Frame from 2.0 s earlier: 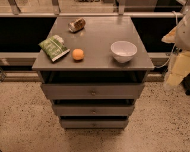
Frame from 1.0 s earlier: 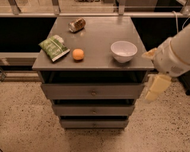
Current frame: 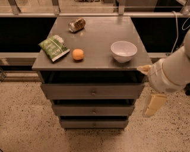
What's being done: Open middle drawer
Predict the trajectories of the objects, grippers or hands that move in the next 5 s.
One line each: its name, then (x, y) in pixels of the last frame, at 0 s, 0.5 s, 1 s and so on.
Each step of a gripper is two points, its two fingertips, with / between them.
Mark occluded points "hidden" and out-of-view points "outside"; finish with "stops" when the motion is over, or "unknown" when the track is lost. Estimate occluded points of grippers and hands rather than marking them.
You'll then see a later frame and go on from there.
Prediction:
robot gripper: (137, 69)/(145, 116) (131, 79)/(142, 126) (126, 83)/(139, 127) (117, 96)/(128, 135) (115, 101)/(125, 138) (115, 104)/(125, 140) (117, 109)/(125, 145) (115, 111)/(122, 144) (113, 110)/(120, 140) (113, 105)/(118, 134) (112, 102)/(116, 129)

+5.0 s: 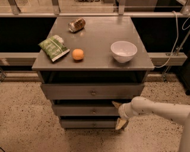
grey wooden drawer: (94, 108) (94, 108) (94, 108) (93, 110) (93, 114) stops
robot gripper: (112, 102)/(116, 129) (113, 101)/(116, 126) (113, 102)/(115, 123) (113, 105)/(114, 121) (112, 113)/(114, 126) (112, 114)/(116, 131) (113, 111)/(120, 137) (112, 109)/(119, 137) (111, 106)/(118, 136) (111, 105)/(116, 134) (111, 107)/(115, 133)

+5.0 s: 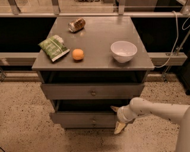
grey wooden drawer: (93, 113) (93, 114) (93, 116) (93, 119) (93, 120) (93, 120) (93, 120) (93, 120) (93, 120) (93, 123) (93, 124)
robot gripper: (111, 107)/(115, 133) (111, 110)/(115, 134) (112, 116)/(117, 140) (114, 124)/(121, 149) (114, 124)/(123, 150) (113, 121)/(121, 142) (112, 115)/(114, 123) (111, 118)/(111, 119) (110, 122)/(111, 124) (112, 127)/(113, 129) (113, 129)/(115, 132)

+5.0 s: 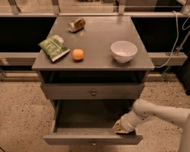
robot gripper: (113, 129)/(115, 132) (113, 129)/(115, 132) (113, 129)/(115, 132) (113, 130)/(115, 132) (113, 130)/(115, 133) (114, 131)/(115, 133) (113, 131)/(114, 134) (109, 130)/(110, 133) (106, 130)/(107, 132) (104, 129)/(105, 132) (102, 129)/(103, 132)

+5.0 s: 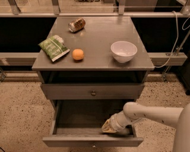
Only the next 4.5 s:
grey wooden drawer: (93, 125) (93, 125) (93, 125) (93, 125) (93, 125) (93, 125) (93, 126) (93, 128) stops
robot gripper: (102, 129)/(103, 132) (99, 128)/(101, 130) (96, 127)/(98, 129) (93, 128)/(94, 130) (90, 128)/(91, 130) (91, 131)/(92, 133) (91, 134)/(93, 136) (92, 139)/(94, 140) (93, 140)/(95, 142) (94, 140)/(96, 142)

